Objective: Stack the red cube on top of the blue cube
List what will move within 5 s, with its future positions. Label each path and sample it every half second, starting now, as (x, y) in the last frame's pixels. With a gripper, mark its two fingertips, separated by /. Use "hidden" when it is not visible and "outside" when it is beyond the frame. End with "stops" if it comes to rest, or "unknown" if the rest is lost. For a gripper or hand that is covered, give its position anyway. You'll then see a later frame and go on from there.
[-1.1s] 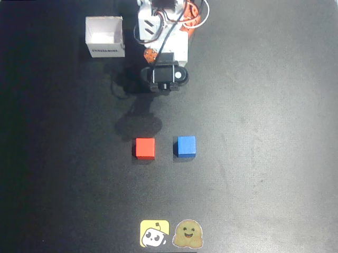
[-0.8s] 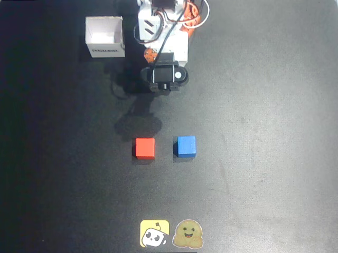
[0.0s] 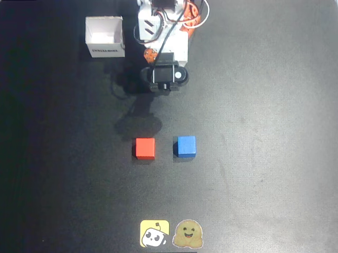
red cube: (145, 149) (145, 149) (145, 149) (145, 149) (145, 149) (145, 149) (145, 149) (146, 149) (149, 144) (163, 134) (182, 135)
robot gripper: (165, 86)/(170, 86) (163, 88)/(168, 88) (160, 93)/(164, 94) (140, 123)/(153, 126) (130, 132)/(151, 136) (126, 137)/(151, 140) (129, 144)/(155, 147) (134, 148)/(156, 151) (140, 143)/(158, 146) (153, 135)/(172, 136) (172, 138)/(191, 136)

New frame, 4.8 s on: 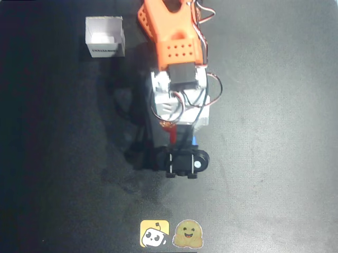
red cube: (180, 133) (184, 139) (187, 142) stops
robot gripper: (171, 135)/(190, 134) (175, 141)/(194, 139) (178, 144)/(198, 141) (179, 143)/(200, 140) (180, 143)/(203, 139) (179, 128)/(194, 126) (173, 106)/(179, 106) (172, 91)/(177, 91) (172, 88)/(176, 87) stops

